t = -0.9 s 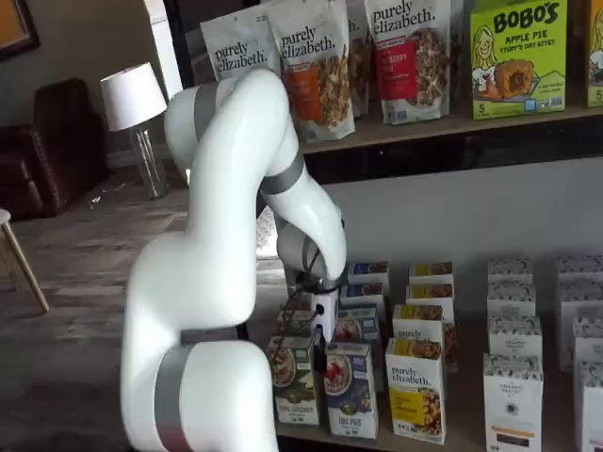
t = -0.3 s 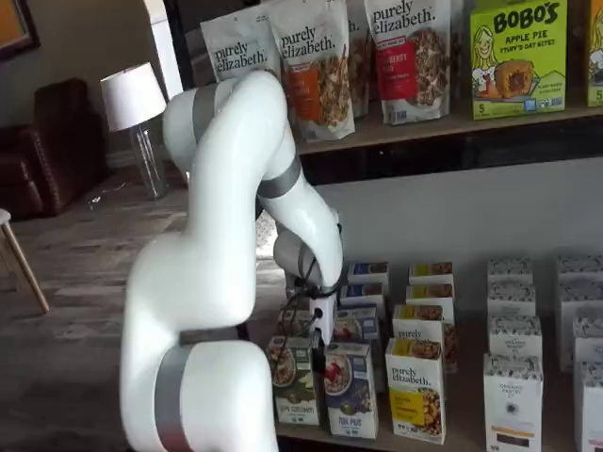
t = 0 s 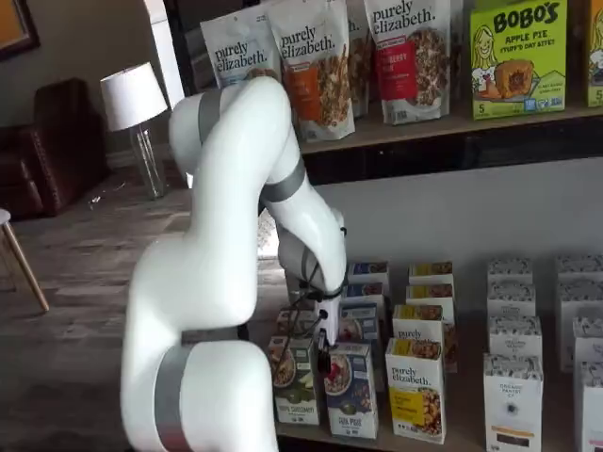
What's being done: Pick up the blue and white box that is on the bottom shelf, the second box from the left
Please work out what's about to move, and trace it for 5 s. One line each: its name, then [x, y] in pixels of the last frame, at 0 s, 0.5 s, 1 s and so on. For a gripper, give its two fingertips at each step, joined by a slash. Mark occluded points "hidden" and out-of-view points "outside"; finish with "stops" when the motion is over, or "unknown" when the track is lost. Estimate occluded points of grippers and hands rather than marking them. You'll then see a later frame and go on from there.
blue and white Flax Plus box: [351, 390] [351, 390] [351, 390] [351, 390] [351, 390] [351, 390] [351, 390] [351, 390] [351, 390] [347, 390] [338, 396]
gripper: [325, 367]/[332, 337] [332, 365]/[338, 335] [338, 362]/[344, 332] [343, 365]/[349, 337] [348, 369]/[353, 342] [347, 372]/[353, 346] [347, 370]/[351, 350] [347, 370]/[350, 351] [347, 368]/[350, 354] [345, 369]/[348, 354] [336, 374]/[340, 359]

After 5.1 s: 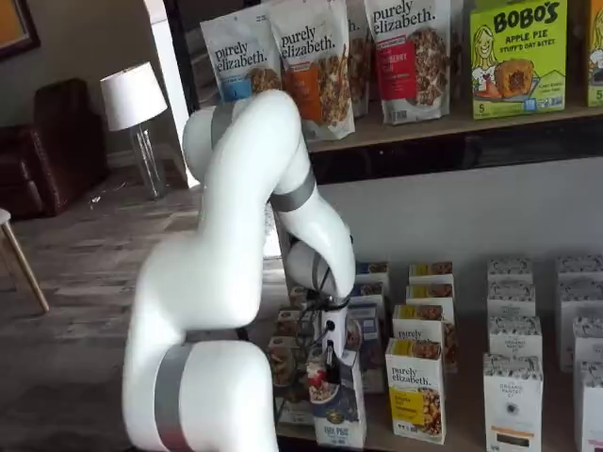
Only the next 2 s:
blue and white Flax Plus box: [336, 397] [331, 405] [314, 398] [297, 387] [291, 382]
gripper: [334, 375]/[338, 360] [328, 382]/[332, 366] [308, 374]/[313, 358] [291, 360]/[297, 345] [279, 345]/[286, 331]

